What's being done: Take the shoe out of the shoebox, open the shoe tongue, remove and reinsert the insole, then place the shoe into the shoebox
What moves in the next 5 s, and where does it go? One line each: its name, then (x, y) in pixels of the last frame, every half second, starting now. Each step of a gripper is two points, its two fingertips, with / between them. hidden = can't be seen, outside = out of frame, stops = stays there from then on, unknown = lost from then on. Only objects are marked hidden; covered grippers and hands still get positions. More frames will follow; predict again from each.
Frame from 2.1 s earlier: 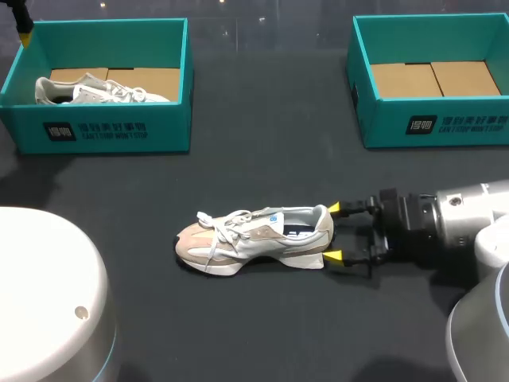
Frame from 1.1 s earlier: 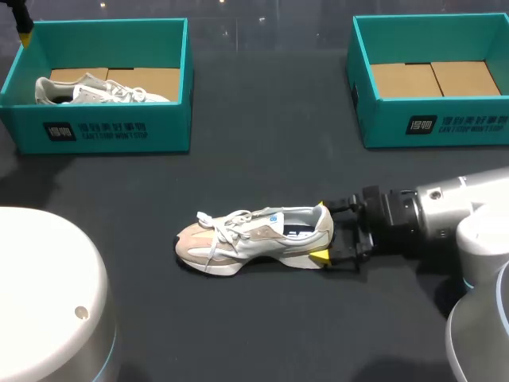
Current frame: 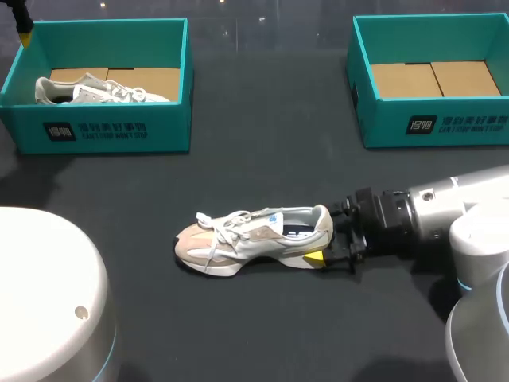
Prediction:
robot's left gripper: (22, 44)/outside (22, 44)/outside (42, 58)/outside (53, 75)/(8, 91) (75, 98)/(46, 124) (76, 111)/(75, 140) (107, 156)/(135, 182) (113, 177)/(161, 190) (155, 201)/(209, 194) (175, 205)/(228, 201) (216, 202)/(267, 206)

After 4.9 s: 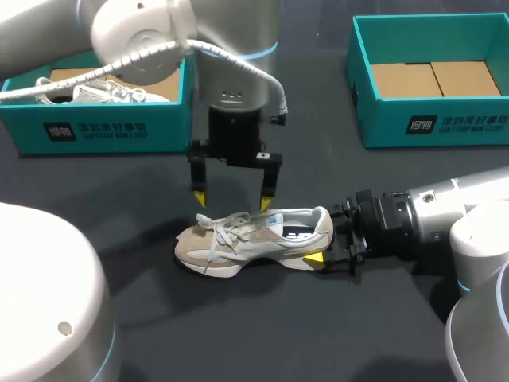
robot's left gripper: (208, 203)/(258, 207) (241, 205)/(289, 209) (253, 211)/(298, 216) (249, 221)/(291, 227) (244, 227)/(277, 234) (247, 224)/(267, 230) (254, 224)/(259, 225) (243, 222)/(245, 222) (210, 228)/(211, 227) (195, 235)/(197, 234) (178, 234)/(189, 232)

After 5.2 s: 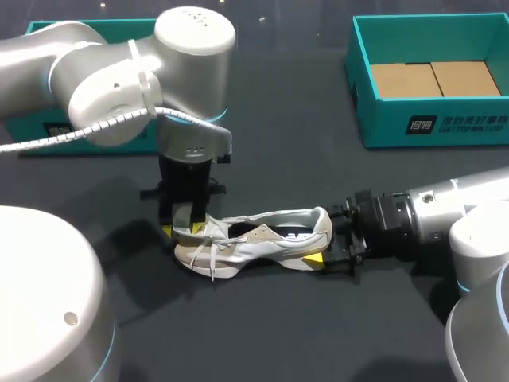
robot's left gripper: (172, 233)/(190, 231) (185, 206)/(208, 205) (217, 177)/(238, 180) (261, 185)/(261, 185) (279, 208)/(279, 208) (283, 218)/(283, 218) (285, 224)/(285, 224) (283, 236)/(283, 237) (269, 239)/(269, 239) (263, 235)/(263, 246) (272, 238)/(273, 252)

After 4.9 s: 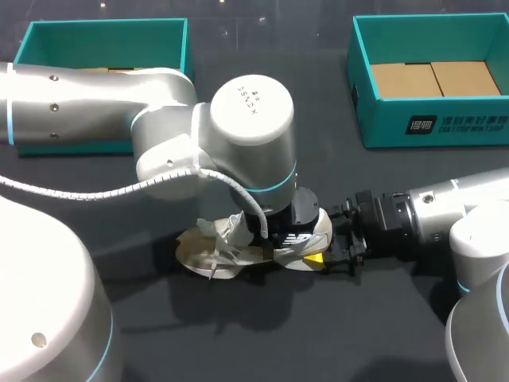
blue and black insole: (256, 243) (257, 240) (258, 236) (259, 229) (259, 225) (266, 224) (269, 228) (269, 228) (269, 228) (268, 224) (272, 217)
robot's left gripper: (271, 239)/(272, 253) (274, 236)/(275, 241) (273, 231)/(274, 233) (264, 217)/(264, 218) (269, 215)/(269, 216) (285, 213)/(285, 217) (288, 205)/(290, 231) (290, 213)/(292, 238) (295, 216)/(298, 236) (299, 214)/(301, 224) (301, 208)/(302, 210)

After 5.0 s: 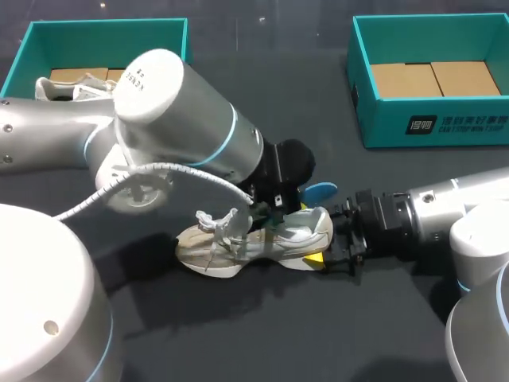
blue and black insole: (272, 217) (291, 201) (304, 185) (305, 155) (298, 131) (294, 110) (279, 109) (257, 119) (243, 126) (237, 128) (236, 128)
robot's left gripper: (301, 208)/(302, 210) (327, 190)/(328, 192) (329, 181)/(329, 183) (345, 121)/(345, 122) (326, 112)/(327, 113) (311, 73)/(312, 74) (303, 69)/(303, 69) (274, 85)/(273, 87) (262, 84)/(262, 85) (250, 83)/(250, 84) (249, 92)/(249, 93)

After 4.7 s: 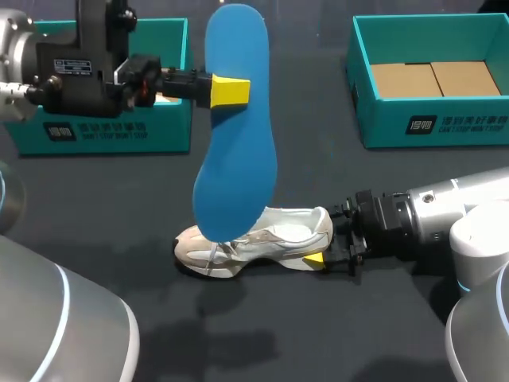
robot's right gripper: (304, 260)/(301, 228) (305, 260)/(302, 228) (313, 262)/(311, 226) (326, 250)/(324, 216) (326, 240)/(330, 206) (308, 232)/(316, 200) (302, 233)/(309, 199) (295, 225)/(300, 190) (288, 224)/(293, 189) (283, 223)/(286, 191) (276, 230)/(279, 201)

